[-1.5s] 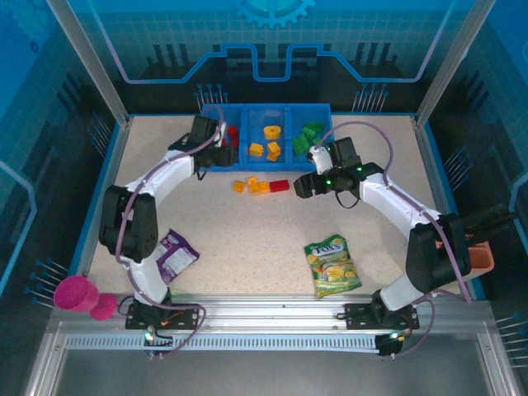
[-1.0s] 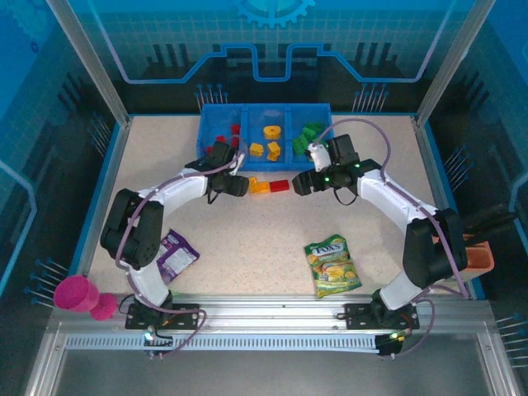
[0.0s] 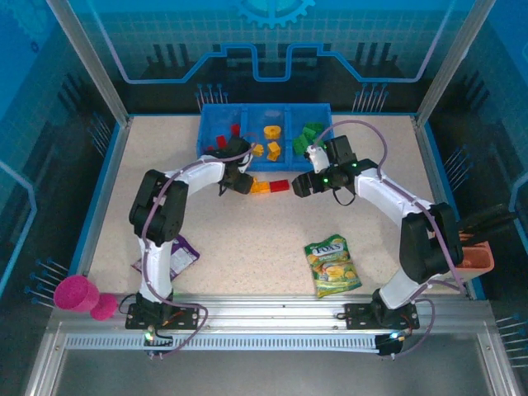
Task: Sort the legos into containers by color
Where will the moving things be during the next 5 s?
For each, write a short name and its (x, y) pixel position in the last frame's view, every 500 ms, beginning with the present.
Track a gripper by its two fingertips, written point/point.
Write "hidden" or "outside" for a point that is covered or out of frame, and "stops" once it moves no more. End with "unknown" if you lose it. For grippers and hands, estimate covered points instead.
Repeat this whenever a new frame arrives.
robot's left gripper: (232, 182)/(244, 187) (234, 183)/(242, 187) (238, 167)/(246, 170) (253, 133)/(261, 135) (255, 125)/(269, 128) (253, 126)/(268, 131) (247, 134)/(262, 139) (230, 142)/(246, 147) (184, 159)/(204, 159) (183, 173)/(204, 173) (189, 172)/(209, 171)
robot's right gripper: (296, 187)/(315, 180) (296, 188)/(315, 180) (301, 188)/(321, 182) (297, 183)/(316, 179) (297, 189)/(313, 186) (296, 191)/(309, 188) (297, 190)/(308, 187) (296, 189)/(303, 187) (246, 137)/(252, 132) (226, 141)/(231, 135) (213, 143)/(218, 130)

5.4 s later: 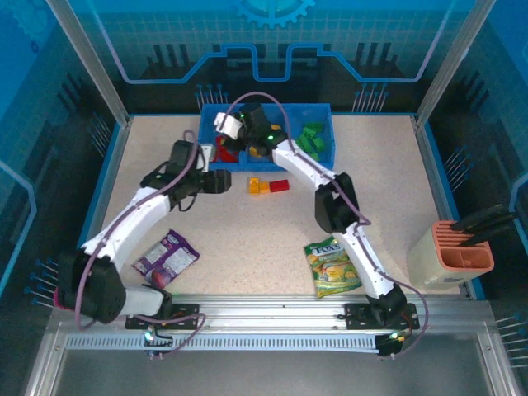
long red lego brick: (279, 186) (279, 186) (279, 186) (279, 186) (279, 186) (280, 193) (281, 196) hidden (219, 121) (217, 121) (215, 126)
robot's left gripper: (207, 178)/(227, 179) (236, 183)/(255, 185) (232, 171)/(253, 173) (199, 167)/(221, 167) (193, 171)/(215, 170) (192, 170)/(214, 169) (185, 167)/(207, 166) (172, 170)/(195, 167) (168, 173)/(191, 170) stops
robot's right gripper: (223, 140)/(231, 123) (281, 132)/(299, 118) (280, 187)/(286, 166) (278, 193)/(277, 172) (278, 200)/(276, 181) (280, 203)/(278, 194) (279, 191)/(278, 185) (241, 131)/(242, 123) (221, 128)/(222, 121) (215, 128)/(216, 117) (215, 131)/(217, 115)

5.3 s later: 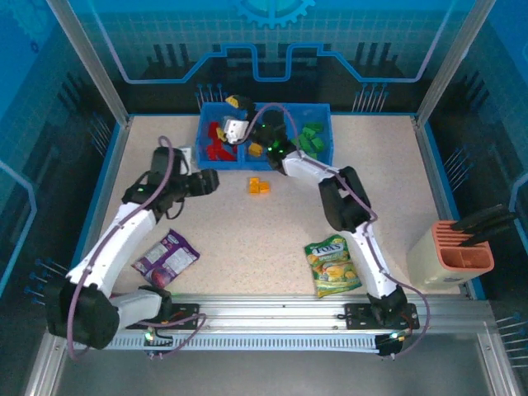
long yellow lego brick: (254, 185) (254, 185) (254, 185) (254, 185) (254, 185) hidden hidden hidden hidden (256, 136) (255, 140)
robot's left gripper: (192, 181)/(213, 178) (236, 189)/(256, 188) (244, 177)/(264, 176) (243, 176)/(262, 176) (242, 180)/(259, 181) (244, 185)/(254, 185) (241, 190)/(249, 190) (257, 129)/(265, 129) (250, 125)/(258, 125) (248, 117)/(263, 116) (247, 101)/(263, 101)
robot's right gripper: (218, 129)/(226, 102) (265, 121)/(291, 94) (294, 155)/(318, 140) (290, 165)/(311, 153) (287, 167)/(307, 155) (286, 170)/(306, 159) (281, 176)/(299, 165) (284, 189)/(301, 179) (284, 196)/(300, 186) (265, 196)/(280, 186) (261, 202)/(276, 194)

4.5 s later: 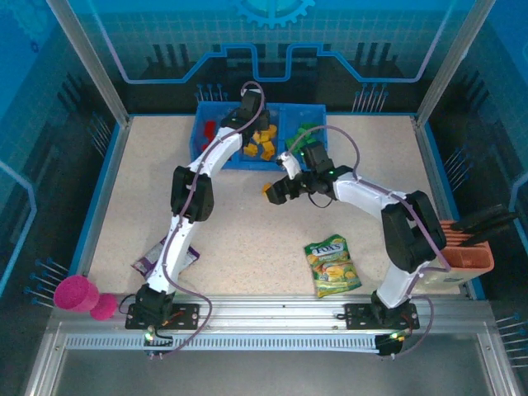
small yellow lego brick: (267, 189) hidden hidden hidden hidden hidden hidden hidden hidden hidden (252, 131)
robot's left gripper: (249, 117)/(262, 117) (248, 109)/(263, 109) (229, 67)/(250, 70) (185, 60)/(213, 66) (174, 68)/(203, 74) (161, 81)/(191, 85) (144, 125)/(173, 125) (150, 147)/(179, 146) (142, 152)/(171, 151) (146, 151)/(174, 150) (152, 162)/(183, 160)
robot's right gripper: (267, 194)/(281, 184) (263, 201)/(278, 193) (262, 198)/(278, 191) (261, 195)/(276, 192) (264, 193)/(275, 191) (268, 192)/(273, 191) (261, 193)/(266, 192) (243, 139)/(248, 137) (257, 129)/(263, 126) (253, 126)/(261, 121) (255, 132)/(266, 125)

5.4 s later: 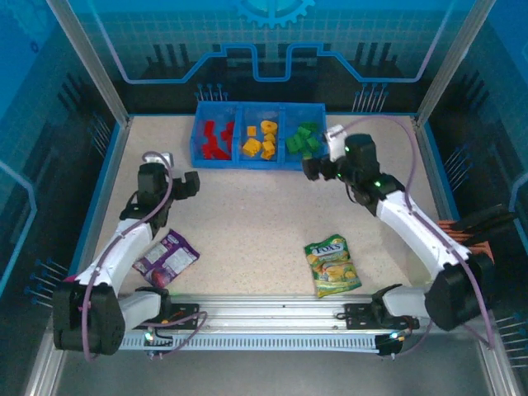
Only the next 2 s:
robot's left gripper: (162, 179)/(191, 175) (163, 191)/(192, 187) (170, 188)/(198, 186) (172, 183)/(200, 183) (172, 183)/(200, 183)
robot's right gripper: (307, 159)/(335, 148) (337, 191)/(366, 187) (336, 187)/(365, 182) stops

